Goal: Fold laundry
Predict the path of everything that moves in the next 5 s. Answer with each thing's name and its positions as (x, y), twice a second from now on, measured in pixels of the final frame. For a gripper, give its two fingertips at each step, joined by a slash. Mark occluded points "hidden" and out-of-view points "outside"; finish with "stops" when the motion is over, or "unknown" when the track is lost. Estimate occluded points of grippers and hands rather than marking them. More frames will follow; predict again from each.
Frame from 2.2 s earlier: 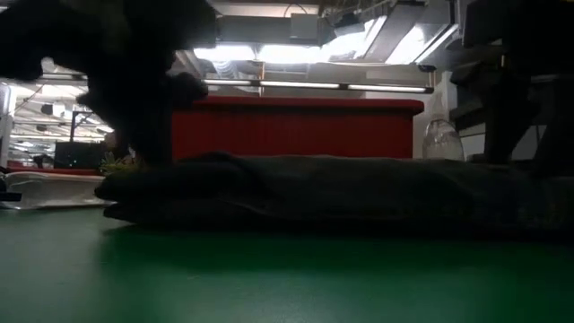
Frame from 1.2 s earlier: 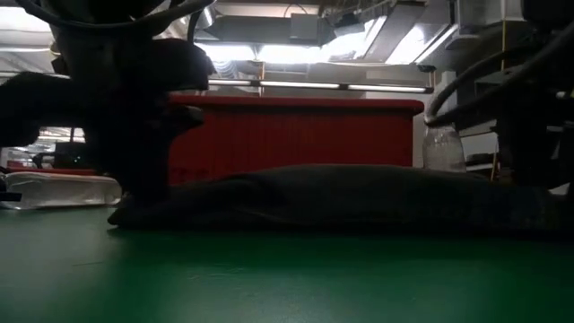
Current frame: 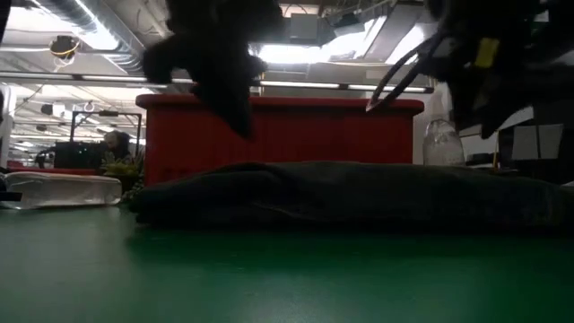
dark folded jeans: (358, 197) (358, 196) (361, 196) (359, 196) (355, 196) (350, 196) (321, 195) (299, 195) stops
left gripper: (246, 139)/(252, 138) (249, 162)/(257, 161) (238, 178)/(250, 176) (228, 154)/(240, 152) (218, 104)/(228, 102) (209, 54)/(216, 51) (209, 34)/(214, 32) (212, 29)/(218, 27) (213, 26)/(219, 23) (215, 23)/(222, 20) (217, 21)/(223, 18)
right gripper: (460, 131)/(485, 139) (451, 184)/(484, 186) (459, 192)/(484, 193) (443, 195)/(464, 195) (411, 194)/(429, 195) (379, 193)/(395, 195) (338, 192)/(352, 194) (292, 181)/(302, 183) (272, 167)/(280, 170) (271, 165)/(279, 168) (278, 151)/(286, 153)

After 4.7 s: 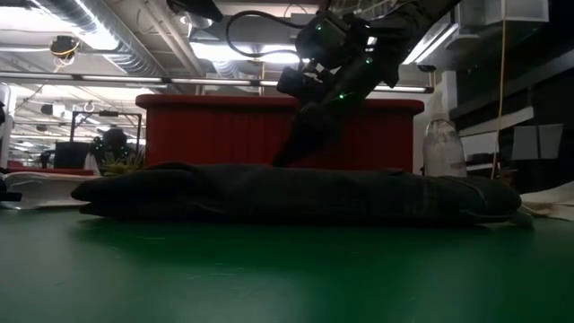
light blue jeans: hidden hidden hidden hidden hidden hidden hidden hidden (221, 82) (259, 66) (258, 60)
left gripper: (216, 22)/(222, 19) (218, 21)/(224, 18) (223, 19)/(230, 15) (226, 48)/(233, 47) (209, 78)/(216, 76) (195, 99)/(205, 98) (192, 116)/(204, 116) (196, 95)/(203, 95) (206, 22)/(213, 22) outside outside
right gripper: (271, 165)/(279, 168) (283, 141)/(291, 144) (320, 106)/(331, 109) (336, 92)/(349, 95) (336, 92)/(349, 95) (336, 92)/(349, 95) (336, 92)/(349, 96) (335, 90)/(347, 95) (327, 74)/(337, 82) (328, 34)/(338, 41) (328, 18)/(338, 24)

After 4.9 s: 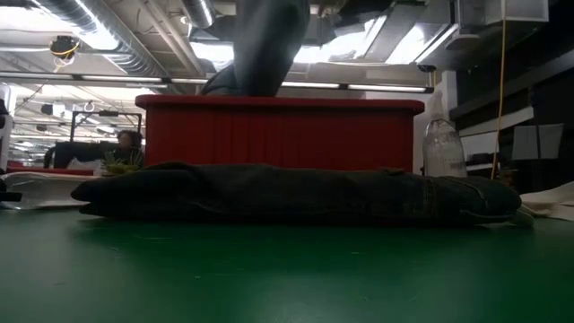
light blue jeans: (261, 56) (246, 76) (170, 144) (170, 144) (170, 144) (170, 144) (170, 144) (187, 129) (283, 104) (347, 95) (357, 97)
left gripper: outside outside outside (224, 13)/(231, 12) (221, 37)/(227, 33) (219, 41)/(225, 39) (219, 41)/(225, 39) (219, 41)/(225, 39) (217, 42)/(224, 40) (221, 59)/(227, 57) (228, 84)/(235, 83)
right gripper: (328, 18)/(338, 24) outside outside (287, 86)/(297, 92) (283, 118)/(293, 124) (273, 154)/(287, 174) (278, 169)/(284, 172) (330, 99)/(337, 103) outside outside outside

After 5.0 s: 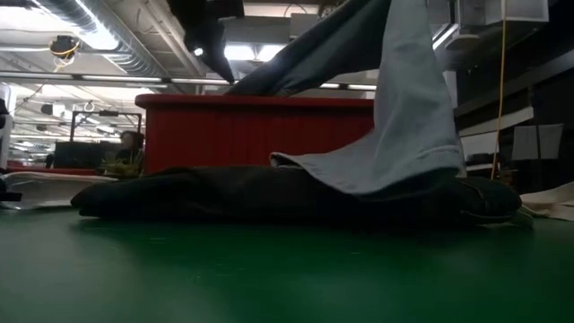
light blue jeans: (357, 97) (344, 81) (331, 65) (322, 56) (318, 58) (319, 69) (325, 90) (320, 115) (314, 139) (310, 153) (314, 161)
left gripper: (228, 84)/(235, 83) (201, 57)/(208, 55) (175, 30)/(181, 28) (159, 13)/(165, 12) outside outside outside outside outside (1, 33)/(11, 31) (8, 73)/(22, 71)

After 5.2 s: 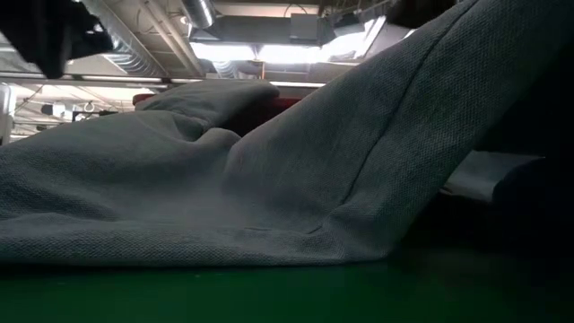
light blue jeans: (314, 161) (314, 161) (314, 161) (314, 160) (314, 181) stops
left gripper: (50, 79)/(61, 77) (120, 92)/(129, 89) (129, 92)/(138, 90) (196, 153)/(205, 147) (191, 179)/(204, 177) (190, 180)/(203, 177) (189, 180)/(202, 178) (189, 180)/(202, 178) (190, 180)/(203, 178) (190, 180)/(203, 178) (191, 175)/(203, 173)
right gripper: (471, 58)/(480, 61) (466, 90)/(480, 92) (475, 103)/(489, 105) (493, 58)/(504, 61) outside outside outside outside outside outside outside

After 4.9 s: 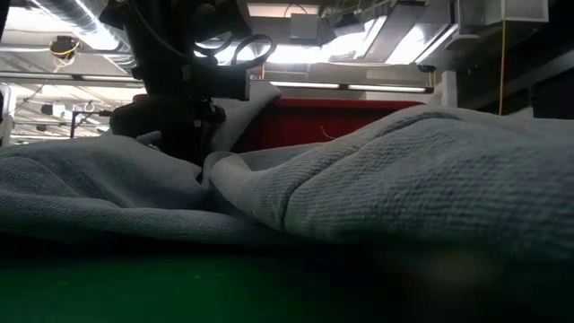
light blue jeans: (314, 183) (307, 181) (303, 179) (303, 179) (303, 179) (303, 179) (303, 180) (302, 181) (302, 183) (303, 188) (300, 188)
left gripper: (190, 180)/(203, 178) (196, 155)/(206, 152) (199, 134)/(207, 131) (196, 126)/(205, 122) (197, 126)/(205, 122) (197, 126)/(205, 122) (188, 123)/(196, 120) (140, 111)/(149, 107) (92, 98)/(103, 95) (38, 89)/(50, 86) (2, 133)/(7, 132)

